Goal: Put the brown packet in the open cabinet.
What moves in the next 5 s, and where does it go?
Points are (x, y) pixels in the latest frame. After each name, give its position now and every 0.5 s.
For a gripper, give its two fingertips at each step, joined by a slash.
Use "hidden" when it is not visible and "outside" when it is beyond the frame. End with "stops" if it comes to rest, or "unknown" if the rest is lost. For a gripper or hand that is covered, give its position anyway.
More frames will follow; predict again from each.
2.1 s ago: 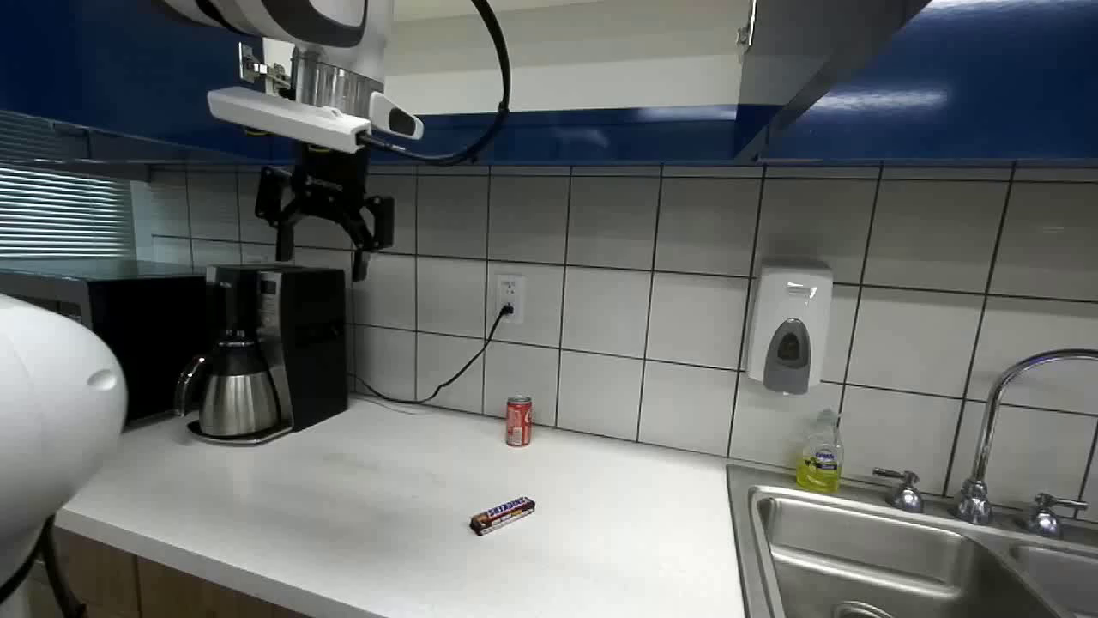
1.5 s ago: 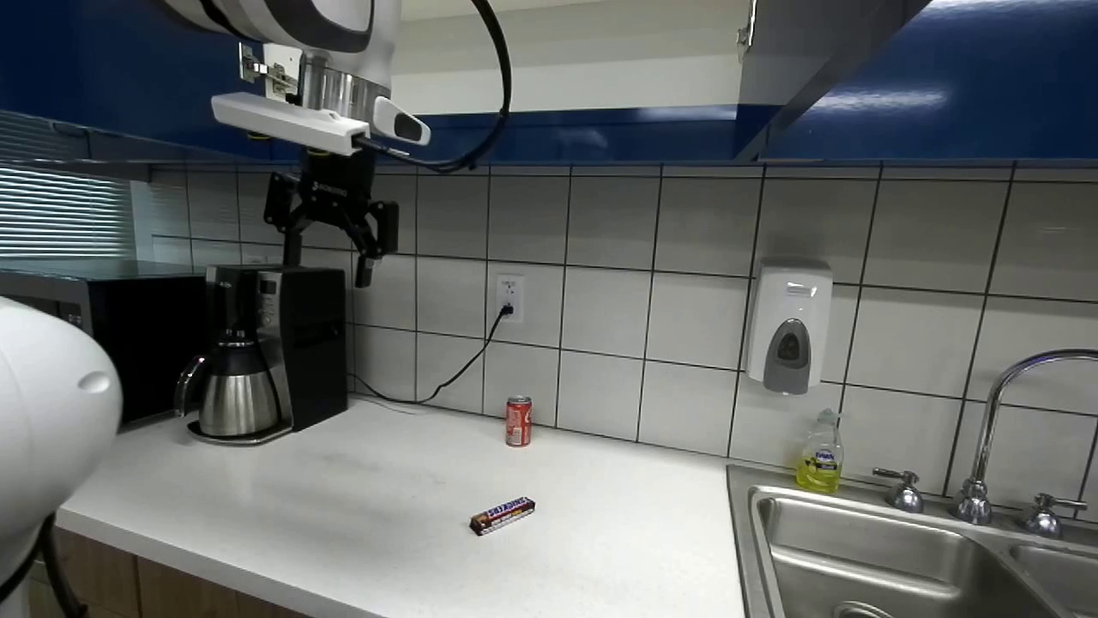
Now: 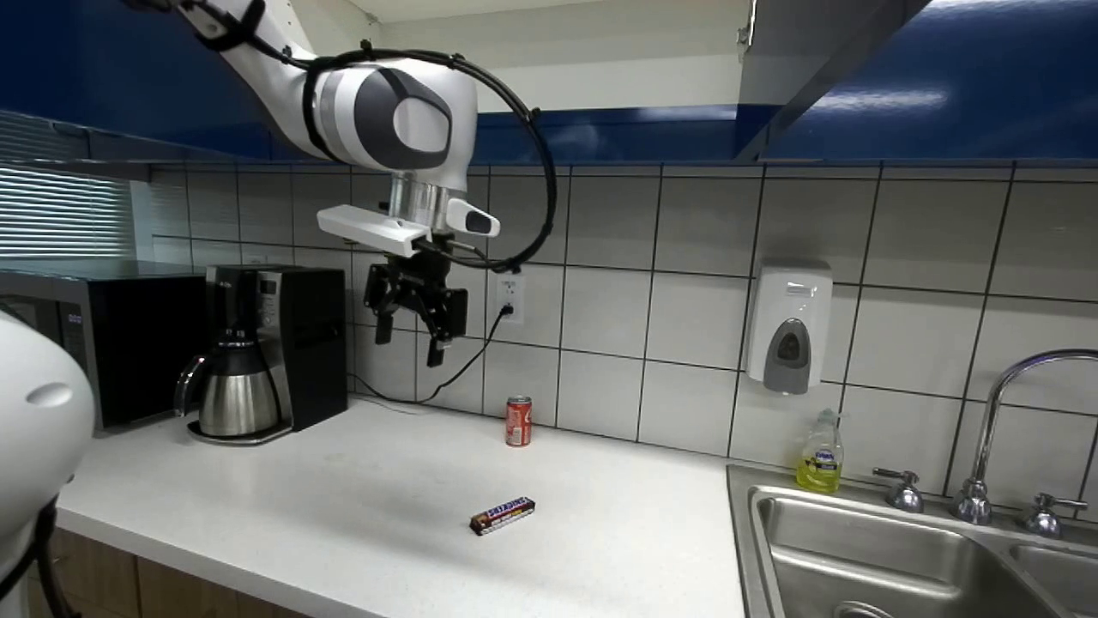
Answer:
gripper: (435, 365)/(384, 346) (463, 406)/(416, 387) (484, 438)/(439, 420) (504, 467)/(460, 450) (512, 490)/(469, 472) (515, 505)/(476, 483) (521, 508)/(488, 484) (518, 511)/(487, 487) (515, 515)/(485, 491) stops

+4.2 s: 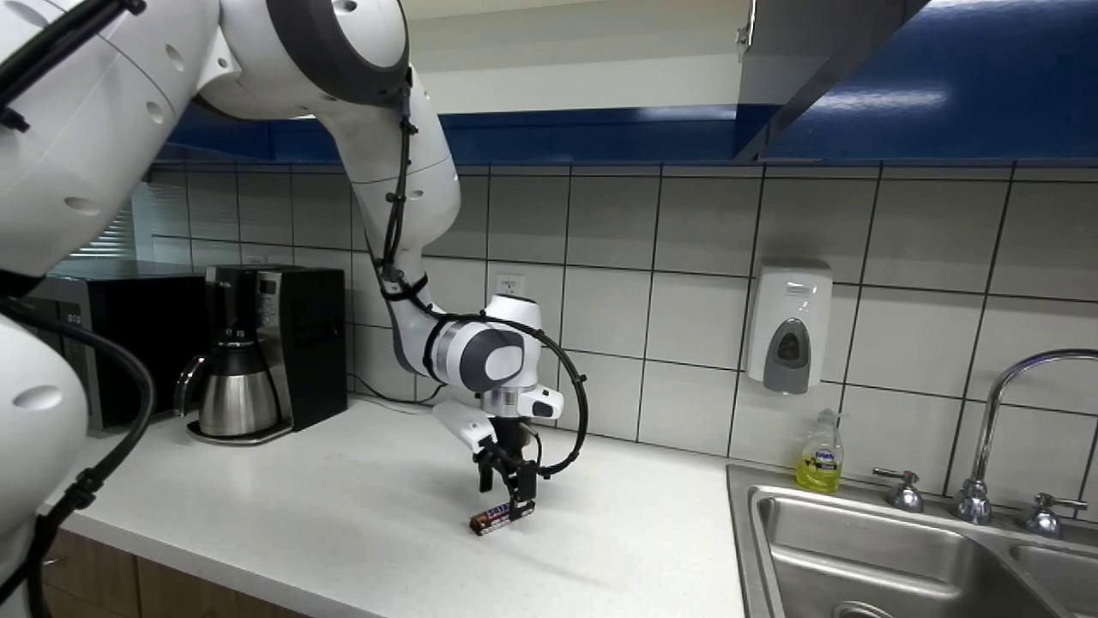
brown candy bar packet: (503, 515) (502, 514) (500, 513) (499, 512) (497, 492) (490, 464) (473, 442) (451, 423) (435, 365) (420, 256) (412, 155)
gripper: (516, 517)/(485, 493) (517, 519)/(486, 495) (512, 523)/(488, 503) (508, 518)/(497, 509) (506, 501)/(495, 493) (502, 465)/(488, 459) (490, 456)/(475, 451) (467, 440)/(449, 436) (449, 376)/(431, 373) (438, 255)/(417, 254) (431, 157)/(409, 156)

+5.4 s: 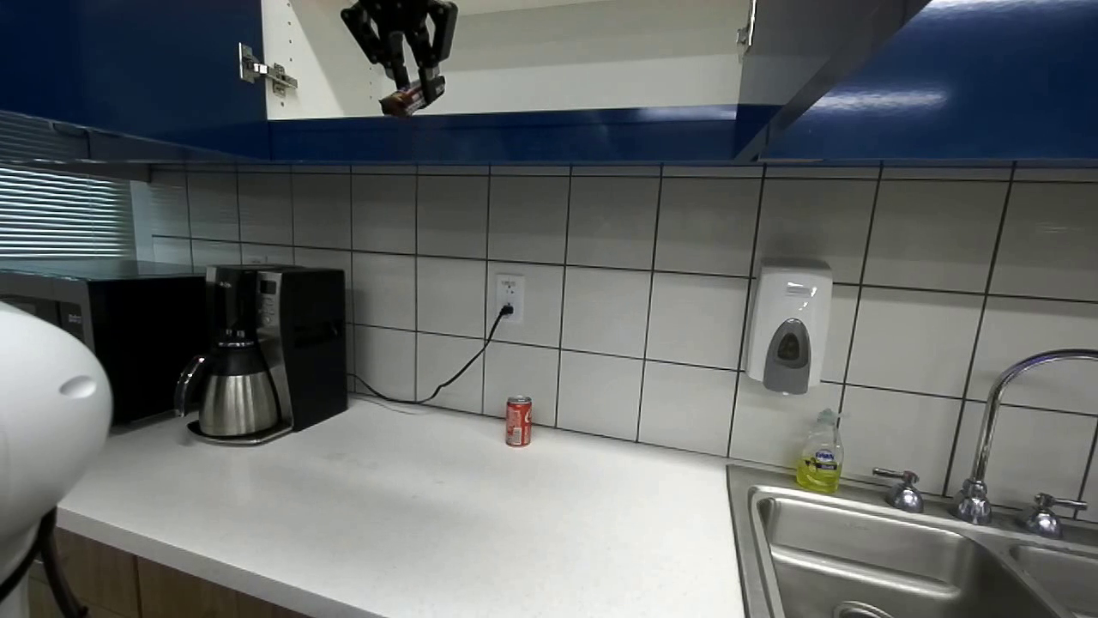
brown candy bar packet: (414, 96) (420, 69) (435, 69) (451, 71) (464, 80) (474, 92) (479, 101) (480, 105) stops
gripper: (433, 99)/(411, 100) (439, 70)/(419, 71) (452, 69)/(432, 69) (467, 75)/(448, 75) (479, 83)/(461, 84) (488, 95)/(471, 95) (494, 107)/(478, 108) (498, 113)/(482, 113) (514, 104)/(474, 106) (519, 91)/(474, 94) (513, 66)/(467, 69)

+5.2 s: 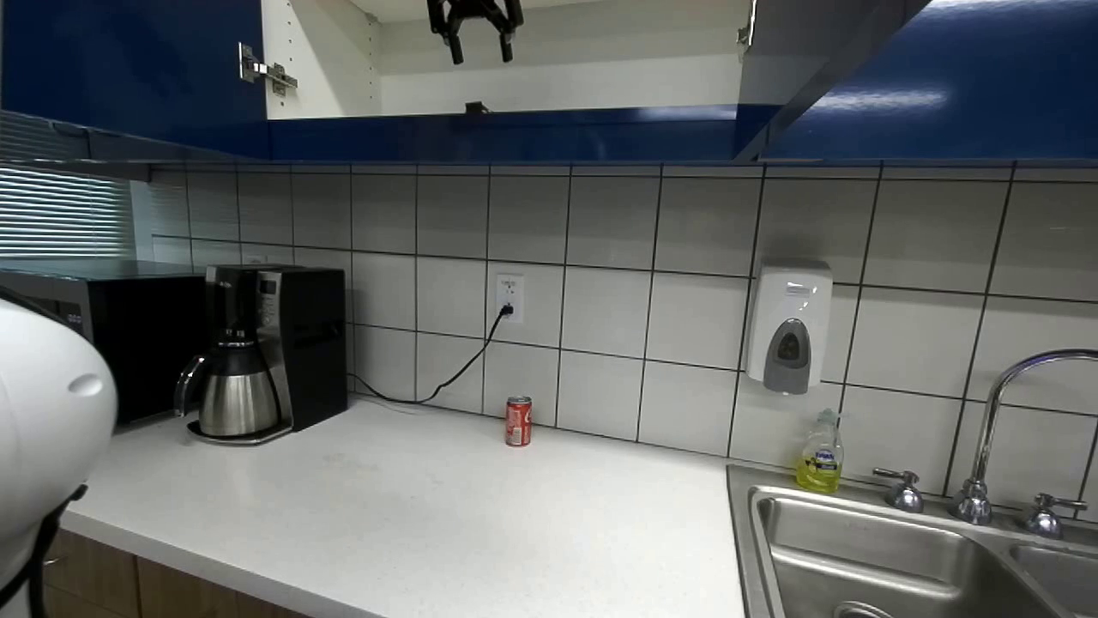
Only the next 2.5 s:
gripper: (508, 61)/(462, 64) (491, 54)/(441, 56) (462, 58)/(405, 58) (430, 114)/(367, 110) (409, 198)/(343, 191) (385, 288)/(316, 279)

